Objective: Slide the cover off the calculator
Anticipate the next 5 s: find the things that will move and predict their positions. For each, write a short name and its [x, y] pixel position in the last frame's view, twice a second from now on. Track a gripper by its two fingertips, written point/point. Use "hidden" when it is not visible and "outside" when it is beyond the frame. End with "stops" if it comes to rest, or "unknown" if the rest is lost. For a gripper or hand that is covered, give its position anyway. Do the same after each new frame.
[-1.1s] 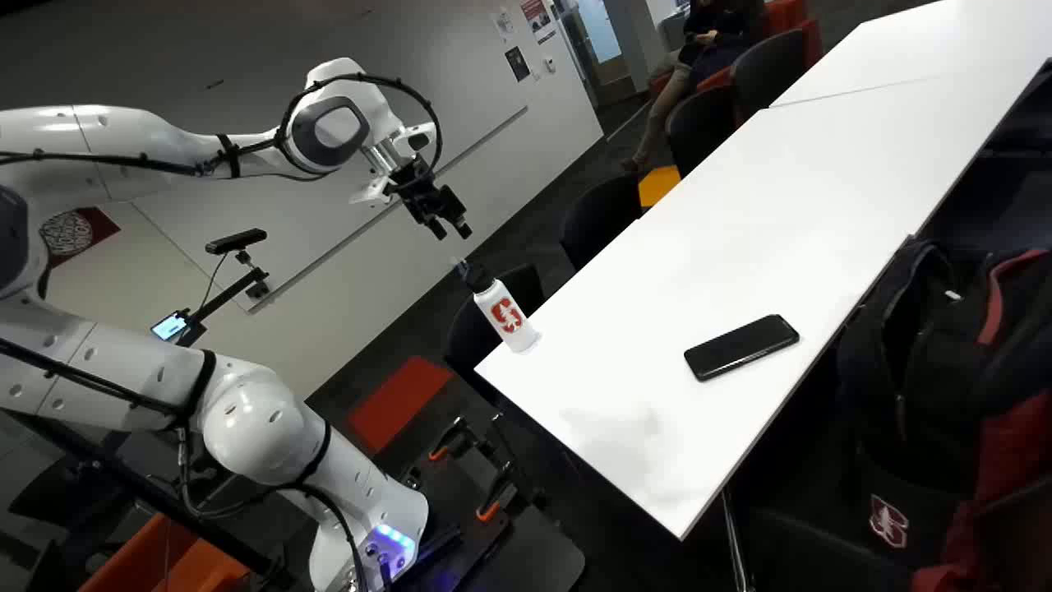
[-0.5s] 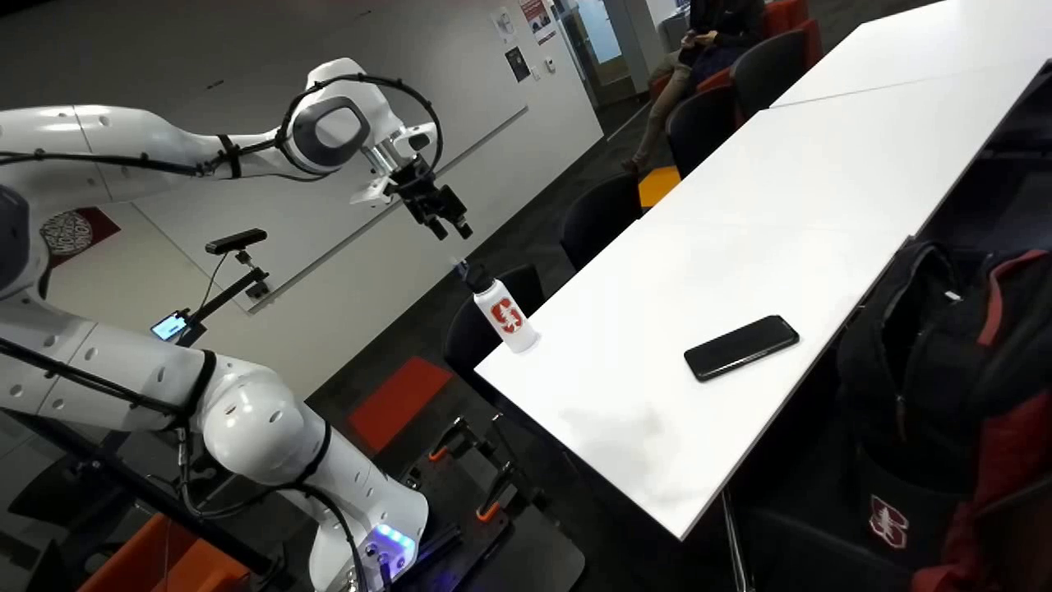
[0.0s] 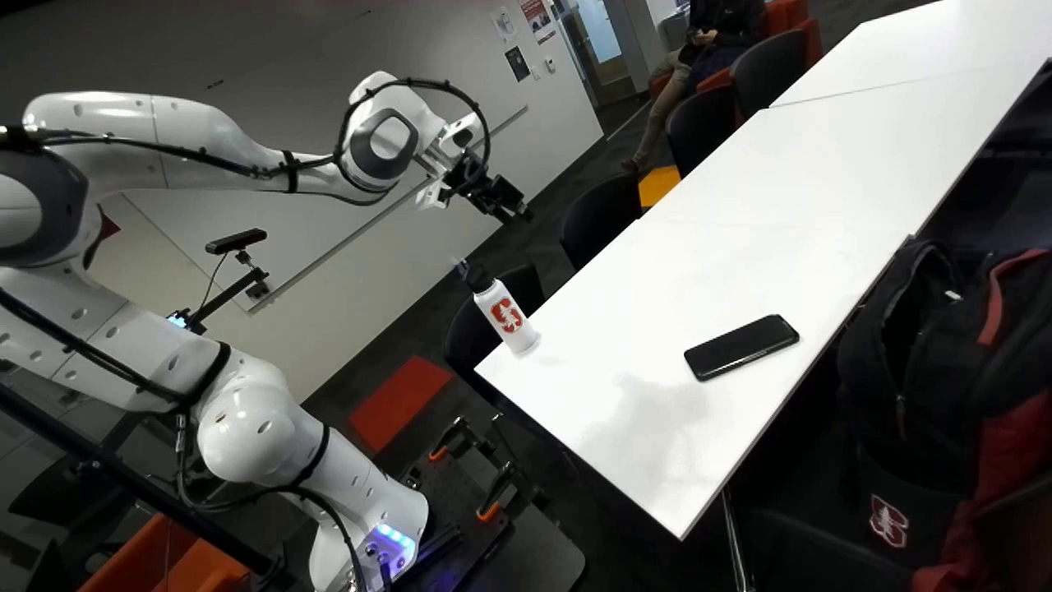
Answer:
gripper: [532, 219]/[511, 222] [610, 246]/[593, 244] [618, 244]/[601, 241] [643, 252]/[626, 244] [700, 270]/[683, 253] [738, 280]/[721, 261] [739, 286]/[722, 267] [748, 316]/[734, 295] [751, 325]/[746, 317] [753, 329]/[753, 329] [749, 331]/[749, 331]

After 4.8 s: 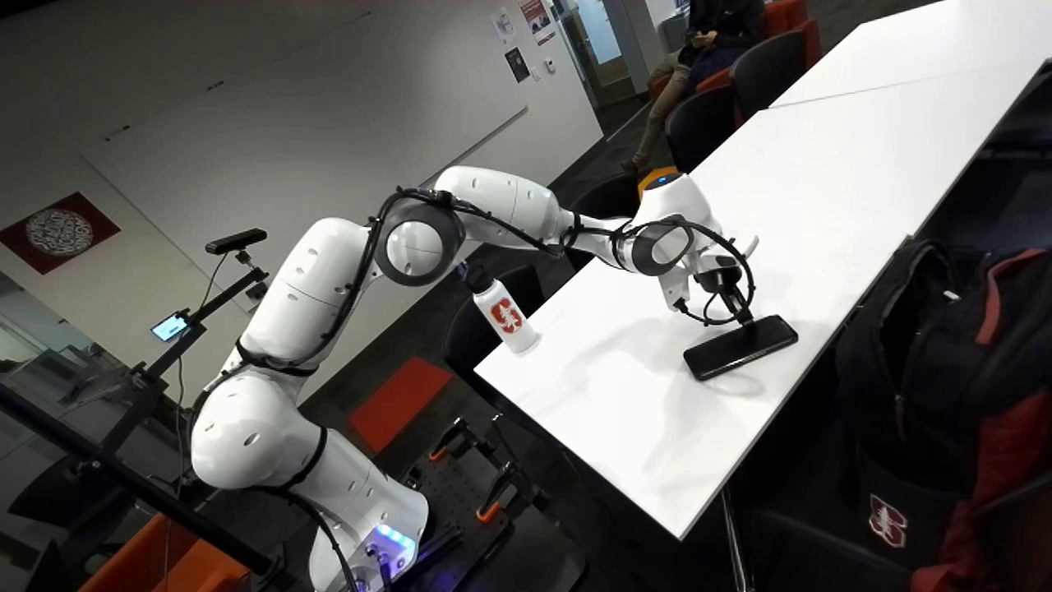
black calculator cover: [741, 345] [740, 345] [735, 346] [730, 346] [725, 347] [724, 347] [723, 347] [720, 349] [706, 354] [677, 370] [671, 373]
gripper: [753, 329]/[753, 329] [737, 337]/[737, 337] [718, 344]/[718, 344] [697, 343]/[697, 343] [716, 335]/[716, 334] [717, 344]/[717, 344] [715, 346]/[715, 346] [697, 352]/[696, 352] [678, 361]/[678, 360] [647, 376]/[647, 375] [660, 358]/[660, 358]

